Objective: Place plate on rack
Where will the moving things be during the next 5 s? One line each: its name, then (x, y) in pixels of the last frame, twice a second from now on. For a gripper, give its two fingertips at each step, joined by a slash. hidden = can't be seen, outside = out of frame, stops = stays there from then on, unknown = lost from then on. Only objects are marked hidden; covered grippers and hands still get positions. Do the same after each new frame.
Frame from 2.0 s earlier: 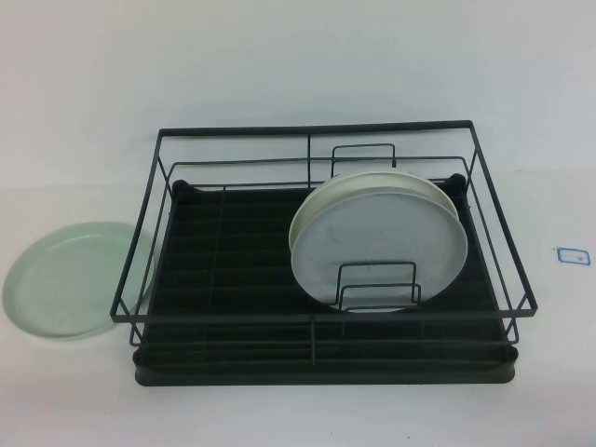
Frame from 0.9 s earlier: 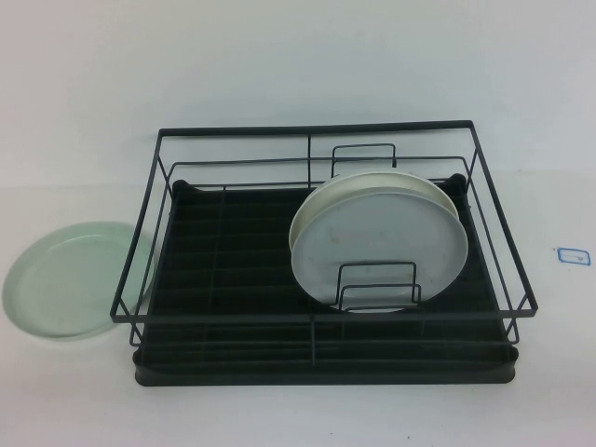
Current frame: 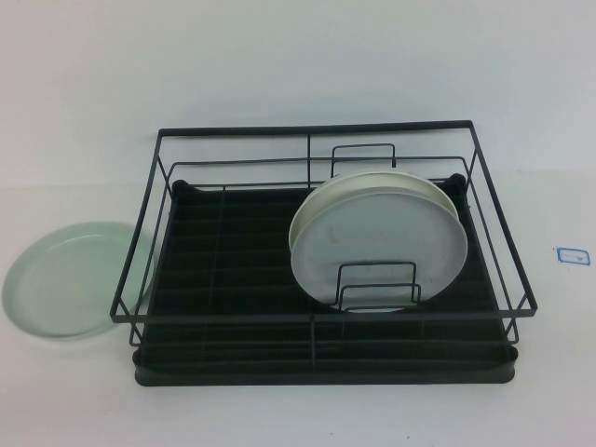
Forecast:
light green plate: (78, 280) (78, 280) (78, 280) (78, 280) (78, 280) (78, 280) (73, 283) (68, 261) (76, 194) (84, 128) (203, 80)
robot's left gripper: outside outside outside outside outside/(10, 264) outside/(15, 261) (3, 284)/(8, 283) outside outside outside (103, 54)/(103, 54)

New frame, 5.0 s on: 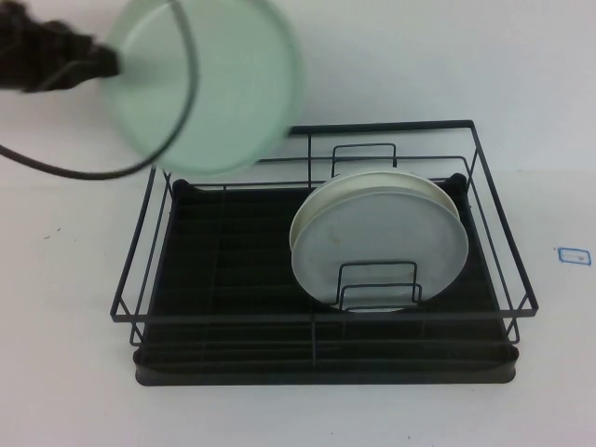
light green plate: (203, 80) (399, 116) (594, 153) (594, 95) (551, 54) (508, 64) (434, 137) (408, 196) (405, 217) (397, 236) (383, 250)
robot's left gripper: (103, 54)/(103, 54) (390, 75)/(391, 75) (480, 80)/(480, 81) (461, 34)/(471, 37) outside outside outside outside outside outside outside
robot's right gripper: outside outside outside outside outside (540, 49)/(549, 32) (455, 119)/(461, 100) (405, 180)/(407, 163) (400, 192)/(402, 176) (404, 217)/(405, 202) (383, 232)/(384, 217)

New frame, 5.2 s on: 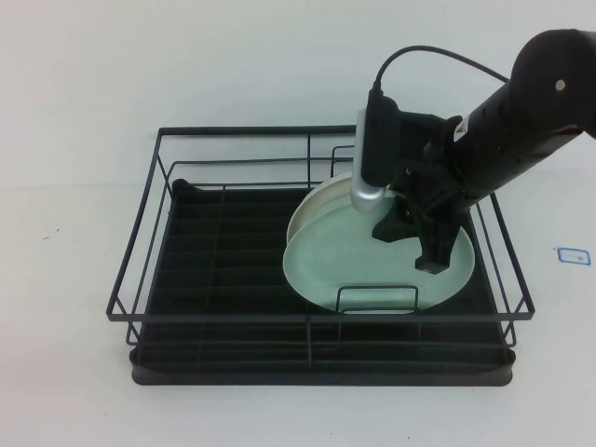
light green plate: (378, 255) (374, 267) (372, 274) stops
robot's right gripper: (379, 237)/(380, 223) (377, 252)/(381, 218) (390, 221)/(397, 180) (541, 197)/(560, 145) outside outside outside outside outside outside outside

